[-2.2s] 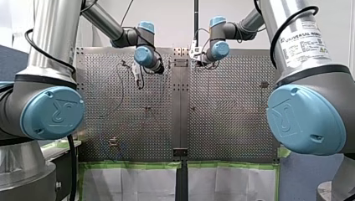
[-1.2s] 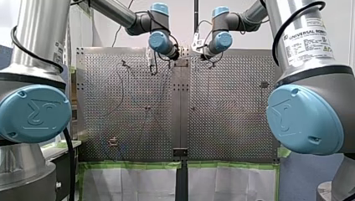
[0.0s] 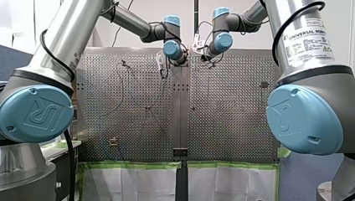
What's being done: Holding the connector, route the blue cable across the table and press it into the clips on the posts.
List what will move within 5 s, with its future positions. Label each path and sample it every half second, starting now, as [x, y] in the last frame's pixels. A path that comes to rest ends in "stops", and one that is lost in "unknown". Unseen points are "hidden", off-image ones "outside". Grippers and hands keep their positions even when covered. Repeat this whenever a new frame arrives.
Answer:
blue cable with connector: [145, 100] [145, 100] [145, 101] [145, 102] [145, 103] [146, 105] [147, 105] [148, 106] [149, 106] stops
robot's left gripper: [183, 58] [182, 62] [182, 62] [180, 70] [182, 82] [183, 103] [183, 111] [188, 106] [188, 109] [186, 106] [186, 112]
robot's right gripper: [203, 57] [203, 57] [203, 58] [203, 68] [205, 84] [208, 91] [210, 103] [211, 105] [212, 106] [214, 107] [216, 107]

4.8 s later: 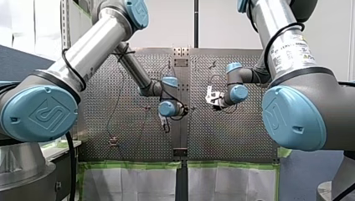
robot's left gripper: [186, 109] [182, 112] [185, 111] [183, 112] [186, 108] [198, 99] [209, 107] stops
robot's right gripper: [215, 107] [218, 107] [218, 105] [218, 105] [220, 107] [226, 108] [227, 107] [228, 104] stops

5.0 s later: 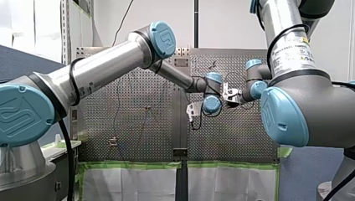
blue cable with connector: [157, 105] [157, 104] [158, 102] [158, 99] stops
robot's left gripper: [209, 108] [210, 104] [208, 99] [208, 85] [208, 76] [208, 74] [205, 69] [203, 67] [203, 70] [205, 72] [205, 75]
robot's right gripper: [228, 104] [228, 101] [228, 90] [228, 72] [228, 62] stops

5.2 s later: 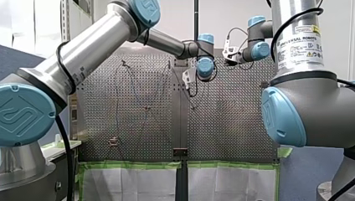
robot's left gripper: [206, 75] [207, 65] [202, 54] [197, 43] [196, 47] [195, 56] [196, 72] [190, 99] [184, 114] [175, 129] [166, 137]

